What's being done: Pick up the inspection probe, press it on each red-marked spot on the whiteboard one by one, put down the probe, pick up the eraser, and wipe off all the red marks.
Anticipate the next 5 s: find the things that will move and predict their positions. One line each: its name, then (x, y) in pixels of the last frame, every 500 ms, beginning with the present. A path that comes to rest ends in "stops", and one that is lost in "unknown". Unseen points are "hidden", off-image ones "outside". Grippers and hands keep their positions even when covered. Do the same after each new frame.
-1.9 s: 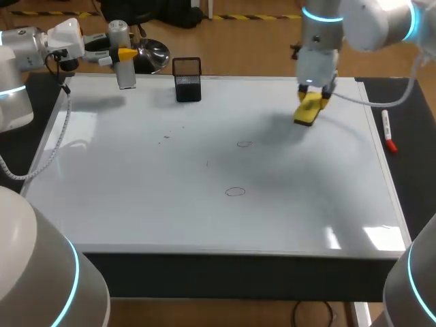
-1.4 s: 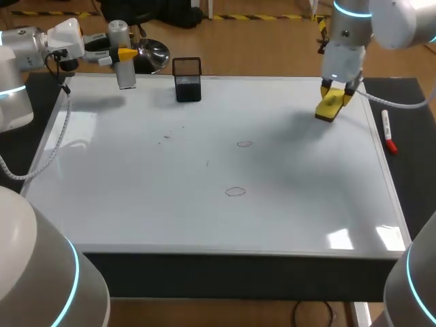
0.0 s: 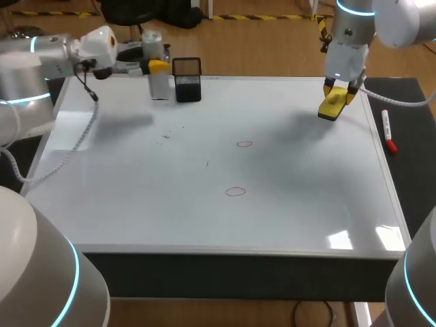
grey inspection probe: (157, 65) (190, 79) (222, 94) (239, 106) (243, 112) (243, 113) (241, 110) (223, 95) (179, 80) (144, 71) (131, 70)
robot's left gripper: (164, 53) (199, 69) (235, 83) (250, 96) (254, 104) (253, 104) (253, 100) (236, 85) (185, 67) (148, 58) (128, 55)

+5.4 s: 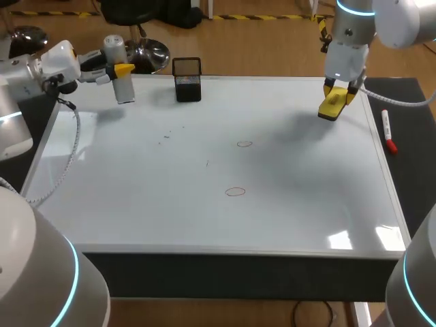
yellow whiteboard eraser: (333, 104) (312, 104) (291, 106) (269, 118) (246, 129) (233, 138) (234, 142) (236, 143) (246, 142) (258, 142) (267, 133)
robot's right gripper: (339, 98) (329, 94) (288, 99) (255, 119) (236, 129) (230, 131) (233, 135) (235, 137) (245, 136) (259, 136) (265, 128)

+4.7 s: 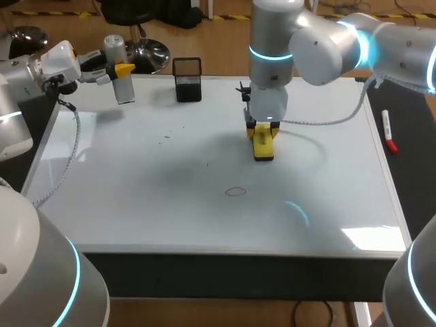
grey inspection probe: (120, 69) (120, 69) (120, 69) (120, 69) (120, 69) (120, 69) (127, 74) (152, 87) (185, 115) (208, 138) (225, 154)
yellow whiteboard eraser: (263, 142) (270, 127) (290, 116) (309, 106) (328, 95) stops
robot's left gripper: (126, 56) (126, 56) (126, 57) (126, 56) (126, 56) (126, 56) (128, 58) (159, 78) (194, 101) (220, 133) (239, 148)
robot's right gripper: (263, 135) (270, 120) (298, 110) (323, 96) (332, 89) stops

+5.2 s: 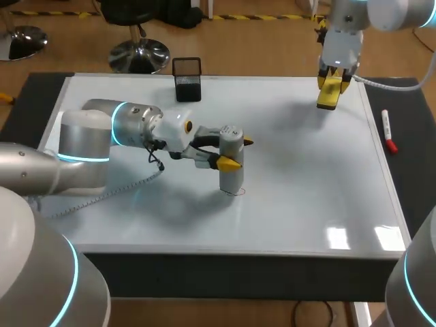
grey inspection probe: (232, 160) (234, 163) (234, 163) (232, 161) (224, 148) (190, 123) (157, 99) (132, 80) (127, 78) stops
yellow whiteboard eraser: (329, 93) (329, 93) (329, 93) (329, 93) (329, 93) (329, 93) (329, 93) (329, 93) (329, 93) (329, 93) (316, 103)
robot's left gripper: (242, 151) (244, 154) (244, 155) (243, 155) (239, 143) (209, 115) (162, 85) (136, 65) stops
robot's right gripper: (333, 88) (333, 88) (333, 88) (333, 88) (333, 88) (333, 88) (333, 88) (333, 88) (333, 88) (333, 88) (318, 96)

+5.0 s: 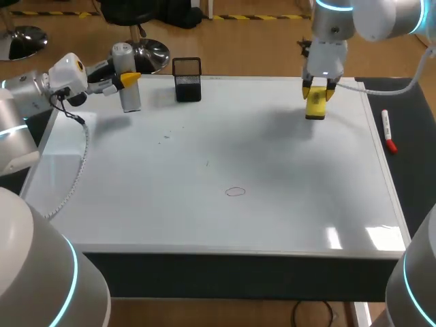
yellow whiteboard eraser: (316, 103) (290, 120) (254, 156) (233, 176) (226, 186) (231, 188) (239, 186) (241, 183) (238, 182) (233, 182) (221, 192)
robot's right gripper: (318, 96) (289, 113) (252, 148) (228, 170) (222, 179) (227, 180) (237, 177) (248, 175) (248, 165) (227, 175) (215, 184)

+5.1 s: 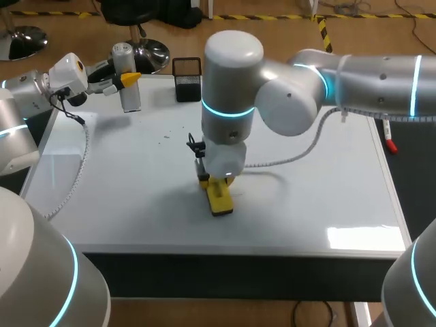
yellow whiteboard eraser: (219, 194) (225, 194) (234, 191) (243, 186) (250, 179) (255, 170) (267, 152) (268, 129) (259, 106) (248, 91) (240, 90)
robot's right gripper: (216, 185) (224, 186) (235, 183) (246, 179) (250, 173) (255, 158) (266, 146) (281, 116) (269, 94) (243, 84) (240, 83)

